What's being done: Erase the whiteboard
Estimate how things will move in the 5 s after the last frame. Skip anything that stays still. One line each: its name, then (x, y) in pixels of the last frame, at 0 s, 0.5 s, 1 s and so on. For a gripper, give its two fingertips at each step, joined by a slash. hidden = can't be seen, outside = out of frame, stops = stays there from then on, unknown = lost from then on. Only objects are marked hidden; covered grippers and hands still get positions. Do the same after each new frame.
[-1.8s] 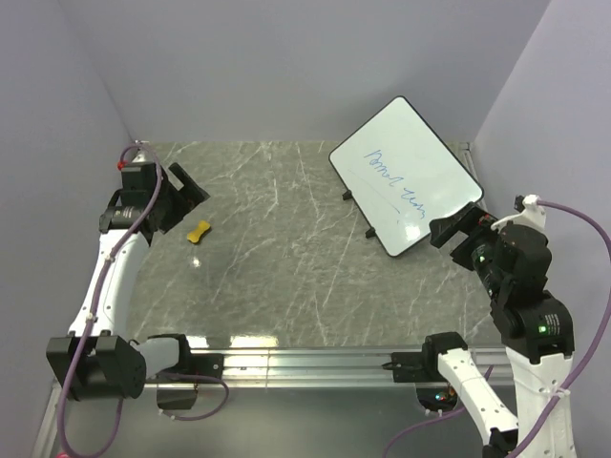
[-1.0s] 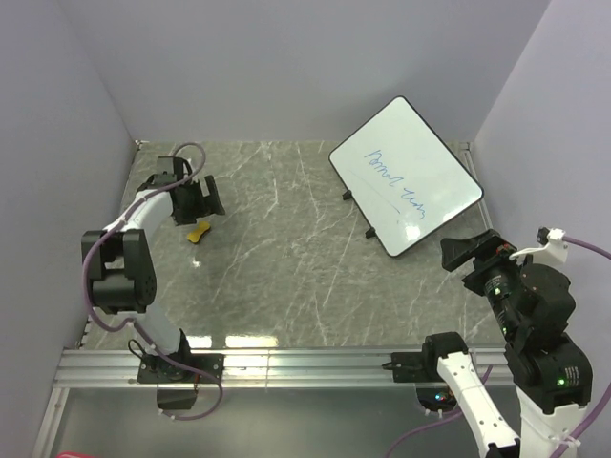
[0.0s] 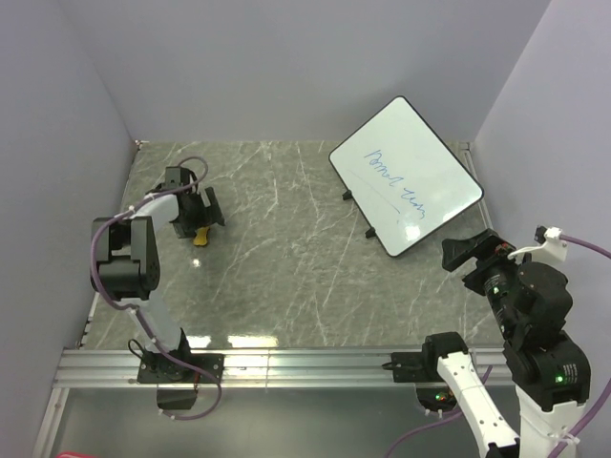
yellow bone-shaped eraser: (201, 235) (212, 236) (214, 242) (238, 243) (248, 240) (246, 244) (249, 247) (256, 237) (265, 225) (289, 207) (314, 210)
black-framed whiteboard: (404, 176) (404, 176) (404, 176) (404, 176) (404, 176) (404, 176) (404, 176) (368, 178) (341, 179) (335, 179) (333, 180)
robot's left gripper: (197, 235)/(224, 223) (205, 240)/(226, 233) (214, 240)/(215, 240) (242, 245)/(243, 245) (248, 242)/(249, 241) (247, 247)/(248, 246) (249, 249)/(250, 248) (257, 236)/(259, 236) (264, 227)/(265, 226) (286, 202)/(287, 202) (316, 213)/(317, 213)
robot's right gripper: (448, 238)/(478, 257) (453, 235)/(486, 253) (436, 179)/(466, 193) (446, 147)/(465, 165) (447, 140)/(463, 161) (461, 134)/(473, 157) (451, 137)/(464, 157) (401, 138)/(419, 154) (366, 154)/(381, 165) (361, 170)/(363, 171) (356, 170)/(357, 170)

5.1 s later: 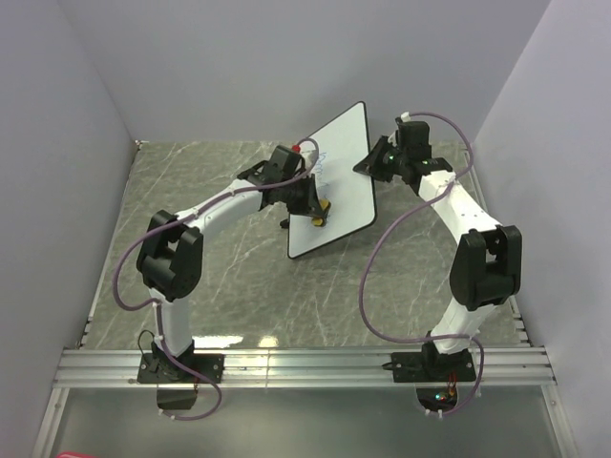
yellow bone-shaped eraser: (321, 213) (335, 211) (313, 221) (303, 230) (333, 224) (309, 200) (295, 187) (311, 221) (332, 236) (342, 225) (294, 179)
robot's left gripper: (322, 215)/(323, 215) (336, 213)/(337, 213) (314, 225)/(315, 225) (305, 233)/(306, 233) (336, 227)/(337, 227) (308, 203)/(309, 203) (298, 191)/(299, 191) (318, 240)/(319, 240) (333, 233)/(334, 233) (343, 230)/(344, 230) (295, 180)/(296, 180)

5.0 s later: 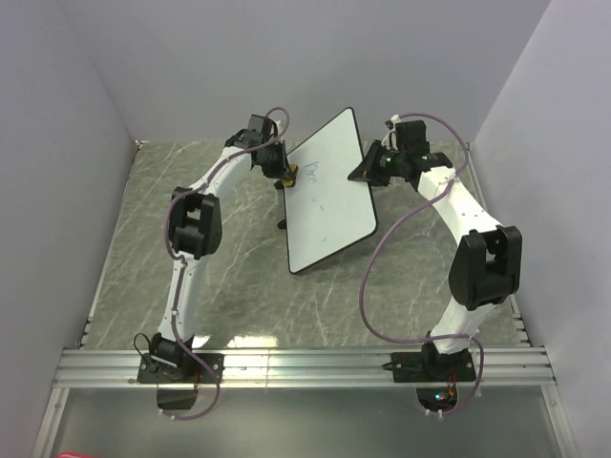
yellow bone-shaped eraser: (290, 176) (302, 188) (343, 228) (324, 242) (305, 227) (320, 198) (320, 184) (298, 167) (311, 174) (326, 179) (291, 172)
black-framed whiteboard: (330, 191) (329, 191) (328, 191) (327, 189) (327, 190) (328, 191) (329, 192) (323, 197) (320, 200) stops
robot's left gripper: (293, 179)/(294, 179) (304, 191)/(305, 191) (344, 233)/(345, 233) (319, 243)/(320, 244) (307, 228)/(308, 228) (321, 202)/(322, 202) (324, 183)/(325, 183) (295, 166)/(296, 166) (309, 179)/(310, 179) (340, 184)/(341, 184) (290, 179)/(291, 179)
robot's right gripper: (349, 180)/(350, 181) (347, 181)/(348, 181) (347, 180)/(348, 180) (346, 180)/(346, 180) (346, 181)/(346, 181) (346, 180)/(346, 181) (347, 182)/(348, 182) (346, 190)/(347, 191) (342, 196)/(342, 197) stops

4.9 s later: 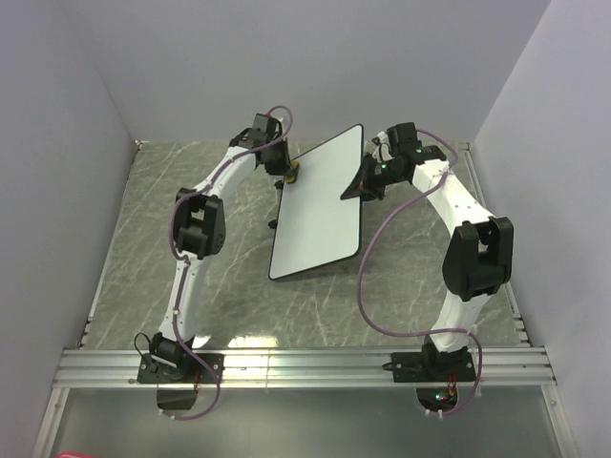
yellow bone-shaped eraser: (291, 172) (287, 176) (324, 177) (278, 160) (229, 186) (207, 225) (201, 245) (201, 250) stops
black-framed whiteboard: (318, 203) (316, 204) (305, 207) (298, 205) (295, 195) stops
robot's left gripper: (295, 176)/(296, 176) (290, 179)/(291, 179) (337, 181)/(338, 181) (274, 162)/(275, 162) (226, 180)/(227, 180) (204, 228)/(206, 227) (196, 248)/(206, 244) (195, 256)/(211, 250) (187, 257)/(217, 245) (183, 183)/(213, 166) (197, 169)/(226, 153)
robot's right gripper: (342, 200)/(342, 200) (339, 203)/(339, 203) (331, 209)/(332, 209) (320, 203)/(320, 203) (316, 186)/(317, 187) (305, 174)/(320, 187) (319, 153)/(336, 171) (327, 152)/(344, 170) (339, 160)/(362, 174) (386, 197)/(410, 205) (389, 196)/(414, 205)

